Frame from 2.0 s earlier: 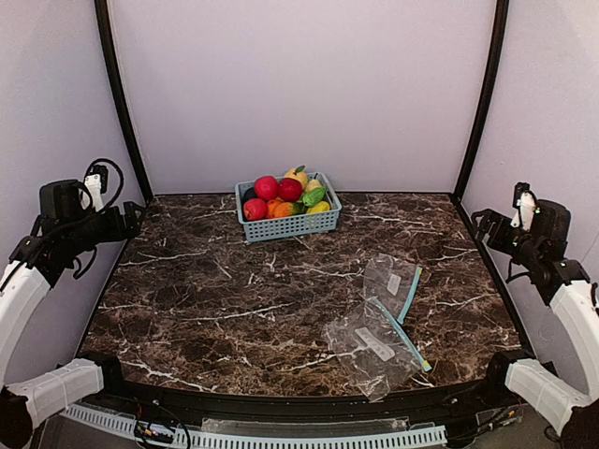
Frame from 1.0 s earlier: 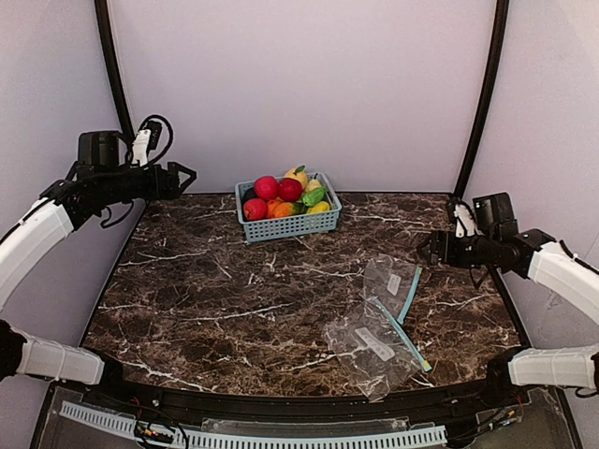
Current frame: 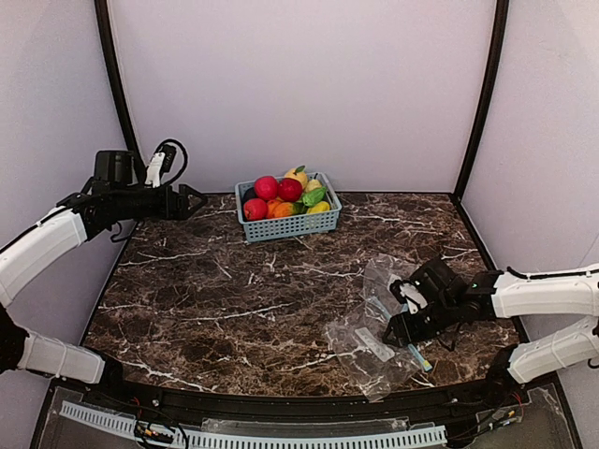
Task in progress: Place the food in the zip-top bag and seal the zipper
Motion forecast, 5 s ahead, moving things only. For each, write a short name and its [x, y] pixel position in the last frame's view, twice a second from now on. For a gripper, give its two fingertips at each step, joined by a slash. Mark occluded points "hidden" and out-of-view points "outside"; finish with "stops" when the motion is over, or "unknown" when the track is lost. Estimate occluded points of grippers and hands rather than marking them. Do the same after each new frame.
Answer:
large clear zip-top bag: [376, 348] [376, 343] [369, 339] [361, 343] [360, 344] [358, 344] [352, 342] [337, 342] [315, 301] [282, 275] [273, 275]
robot's left gripper: [183, 198]/[207, 200] [196, 207]/[217, 209] [212, 213]/[231, 217] [234, 228]/[250, 233] [243, 233]/[258, 241] [244, 234]/[259, 243] [246, 235]/[262, 246] [247, 235]/[262, 246] [251, 233]/[263, 241] [254, 242]/[266, 249] [242, 232]/[255, 235]
robot's right gripper: [384, 339]/[402, 335] [383, 330]/[403, 325] [379, 319]/[393, 315] [368, 315]/[369, 315] [357, 320]/[379, 310] [384, 345]/[414, 344] [383, 354]/[404, 357] [381, 345]/[382, 346] [343, 292]/[344, 292] [315, 271]/[316, 270] [307, 266]/[307, 265]

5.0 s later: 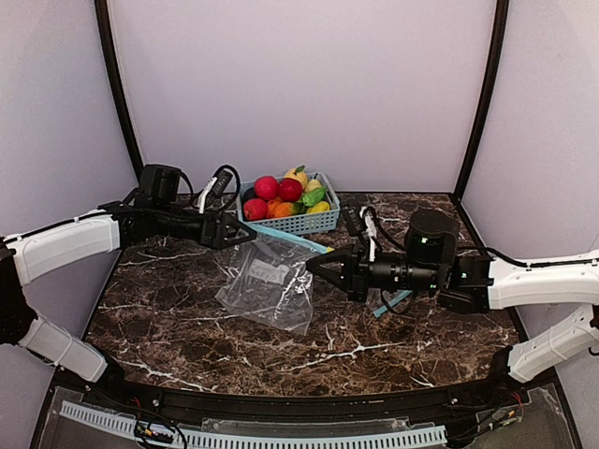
large clear zip-top bag: [273, 275] [275, 279] [279, 275] [275, 267] [275, 263] [279, 267] [277, 264] [276, 262] [293, 246] [297, 258] [283, 282]
robot's left gripper: [242, 232]/[255, 235] [250, 225]/[253, 224] [254, 227]/[254, 227] [249, 221]/[249, 221] [247, 217]/[247, 217] [245, 217]/[245, 217] [243, 215]/[243, 215] [243, 214]/[243, 214] [246, 214]/[245, 216] [236, 185]/[252, 198] [291, 247]/[296, 270]
robot's right gripper: [307, 266]/[307, 265] [304, 267]/[304, 266] [315, 264]/[315, 263] [329, 270]/[345, 266] [346, 269]/[353, 270] [334, 269]/[338, 267] [329, 270]/[332, 267] [326, 263]/[329, 260] [334, 256]/[334, 255] [343, 260]/[344, 259] [318, 286]/[319, 285]

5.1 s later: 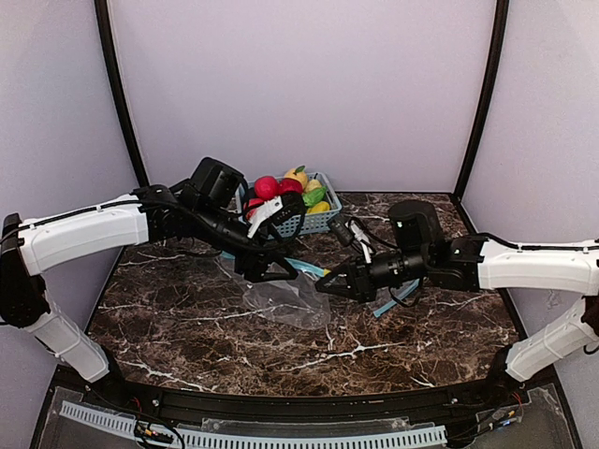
large clear zip-top bag: [279, 287] [276, 293] [281, 300] [281, 301] [277, 305] [270, 311] [266, 308] [268, 308] [270, 308] [274, 308] [279, 308]
robot's left gripper: [292, 255]/[296, 276] [294, 272]/[294, 272] [295, 274]/[295, 275] [295, 275]/[295, 275] [298, 262]/[295, 288] [307, 270]/[304, 282] [307, 276]/[306, 281] [307, 279]/[307, 281] stops
robot's right gripper: [317, 287]/[318, 286] [316, 287]/[319, 283] [337, 272]/[342, 262] [336, 269]/[337, 267] [326, 275]/[327, 275] [311, 281]/[311, 280] [310, 278]/[311, 278] [311, 277]/[311, 277] [317, 272]/[317, 272] [325, 268]/[325, 268] [332, 264]/[332, 264]

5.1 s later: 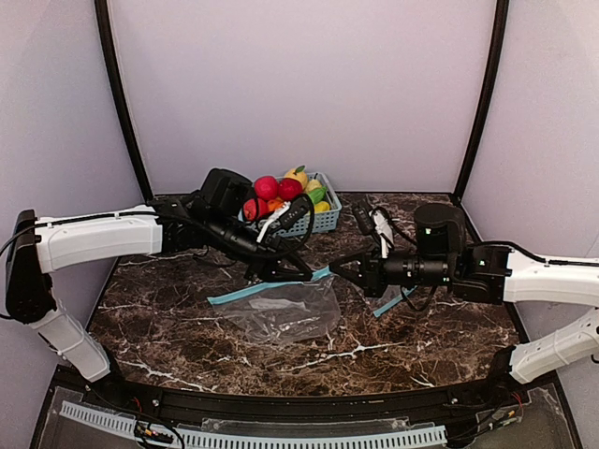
large clear zip-top bag: [280, 308] [293, 300] [307, 292] [314, 288] [321, 284] [327, 294] [331, 306] [331, 309] [331, 310] [333, 304] [342, 294]
robot's right gripper: [332, 264]/[333, 264] [342, 254]/[342, 253] [350, 247]/[350, 247] [359, 243]/[359, 243] [369, 242]/[369, 242] [380, 239]/[380, 239] [392, 236]/[394, 236] [376, 272]/[389, 263] [375, 276]/[379, 272] [378, 271]/[378, 270] [388, 261]/[389, 261]

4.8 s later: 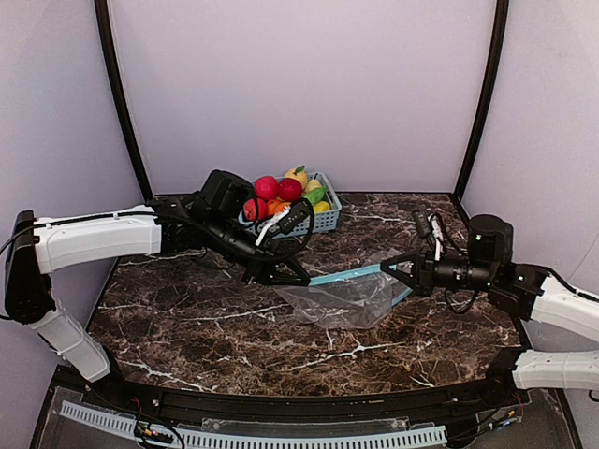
large clear zip-top bag: [338, 296] [348, 291] [337, 291] [316, 274] [309, 265] [312, 273] [315, 281] stops
robot's left gripper: [308, 281]/[308, 282] [308, 280]/[308, 282] [307, 275]/[307, 277] [283, 261]/[285, 263] [291, 270]/[293, 273] [299, 288]/[301, 291] [300, 290]/[301, 292] [300, 290]/[301, 293] [302, 292]/[303, 294] stops
robot's right gripper: [383, 264]/[384, 263] [393, 258]/[394, 258] [393, 250]/[396, 249] [377, 240]/[397, 247] [338, 254]/[360, 265] [335, 258]/[352, 268] [334, 265]/[344, 272] [333, 269]/[342, 274] [333, 270]/[341, 275] [331, 270]/[340, 275] [343, 269]/[353, 277]

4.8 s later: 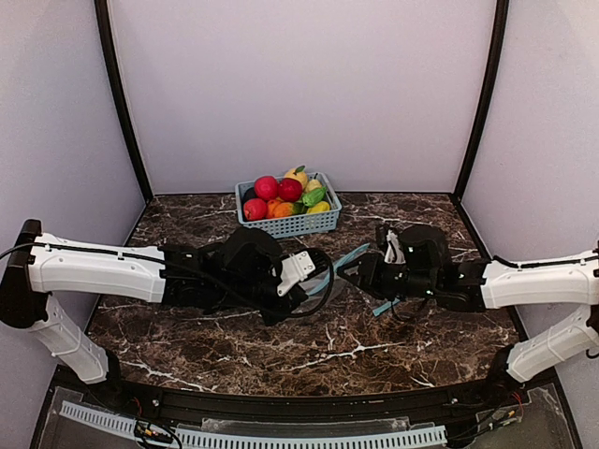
large clear zip-top bag: [318, 284] [318, 284] [318, 284] [318, 284] [317, 283] [315, 276] [307, 274] [305, 277] [306, 283] [305, 286] [310, 287]
robot's left gripper: [304, 294]/[305, 297] [304, 295]/[305, 297] [304, 294]/[305, 297] [304, 294]/[305, 297] [305, 297]/[306, 300] [306, 299]/[308, 302] [289, 253]/[313, 270] [293, 244]/[319, 249] [304, 250]/[328, 254] [314, 252]/[325, 254] [321, 254]/[322, 254]
robot's right gripper: [339, 270]/[350, 277] [339, 267]/[346, 273] [337, 273]/[342, 276] [336, 275]/[340, 279] [331, 272]/[336, 275] [332, 276]/[332, 276] [323, 273]/[323, 273] [322, 280]/[322, 280] [322, 285]/[322, 285] stops

